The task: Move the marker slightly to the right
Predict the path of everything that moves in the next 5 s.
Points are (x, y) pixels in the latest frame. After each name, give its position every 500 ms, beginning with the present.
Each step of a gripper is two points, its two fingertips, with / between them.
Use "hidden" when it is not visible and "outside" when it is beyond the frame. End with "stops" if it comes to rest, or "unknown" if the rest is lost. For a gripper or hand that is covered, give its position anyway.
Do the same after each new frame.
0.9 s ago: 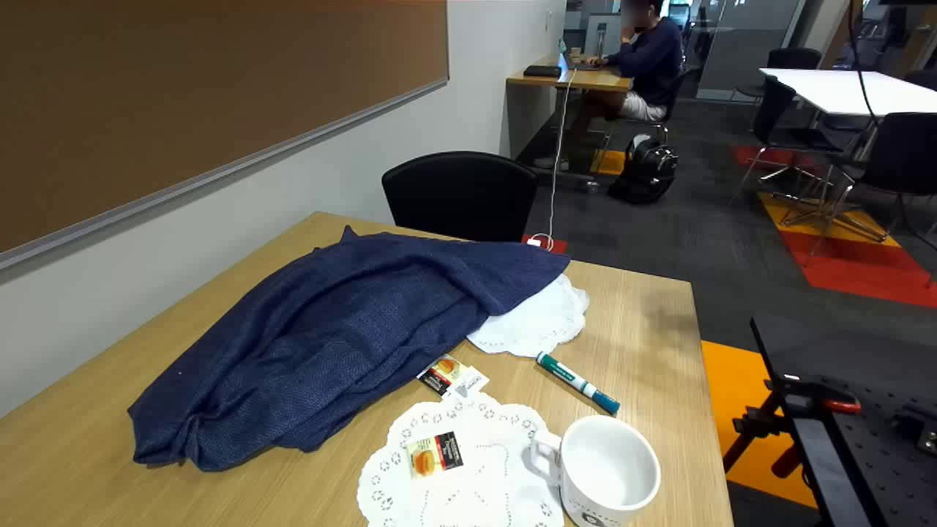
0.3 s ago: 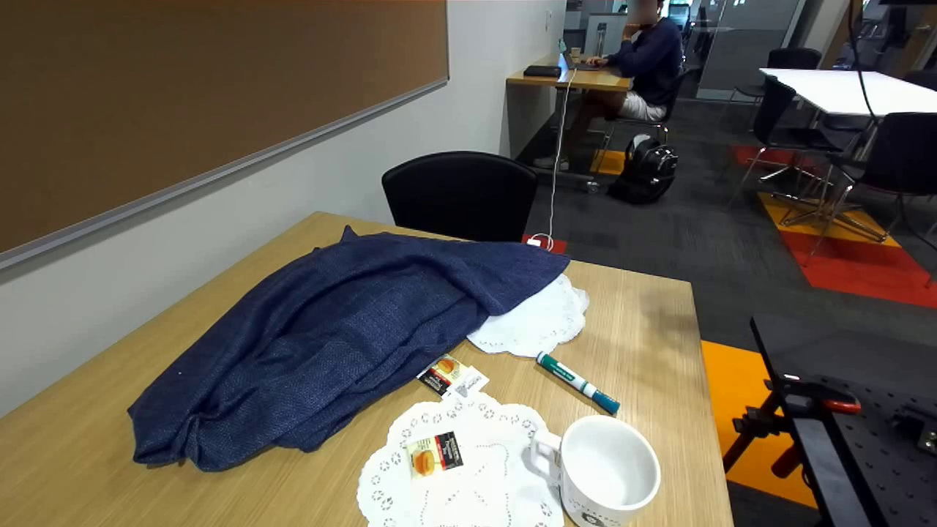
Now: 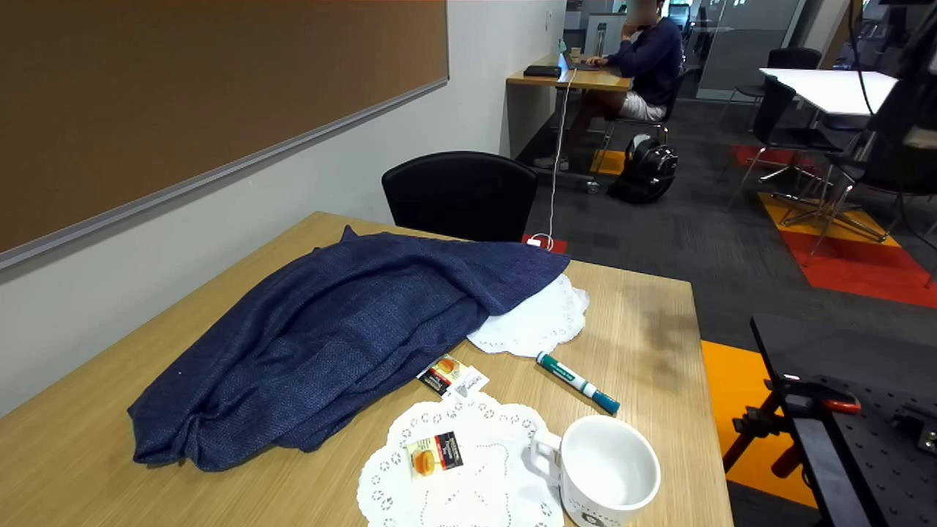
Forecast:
green and white marker: (578, 384) (578, 384) (578, 384) (578, 384) (578, 384) (578, 384) (578, 384) (579, 372) (582, 347) (584, 323) (592, 309)
gripper: (878, 131)/(889, 174) (729, 170)/(706, 206) (659, 240)/(629, 276) (641, 281)/(610, 320) (637, 283)/(605, 322) (627, 315)/(597, 353) (600, 337)/(571, 376) (581, 360)/(557, 387) (563, 376)/(556, 383) (572, 319)/(564, 325) (604, 295)/(595, 300)

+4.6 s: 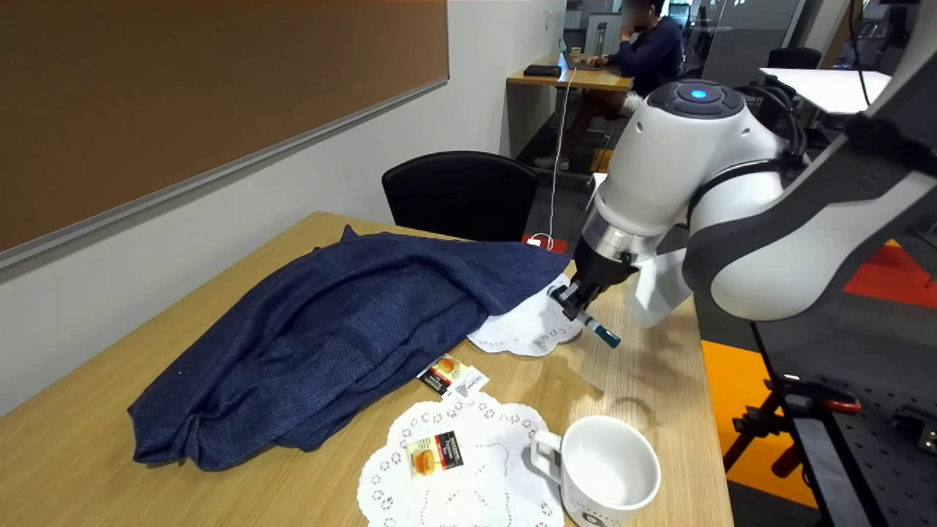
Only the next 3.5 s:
green and white marker: (584, 318) (594, 307) (605, 297) (601, 295) (599, 312) stops
gripper: (577, 308)/(568, 314) (609, 291)/(600, 296) (610, 284)/(600, 286) (603, 291)/(592, 290) (608, 300)/(593, 298) (619, 301)/(577, 296) (646, 278)/(595, 275) (659, 247)/(606, 242)

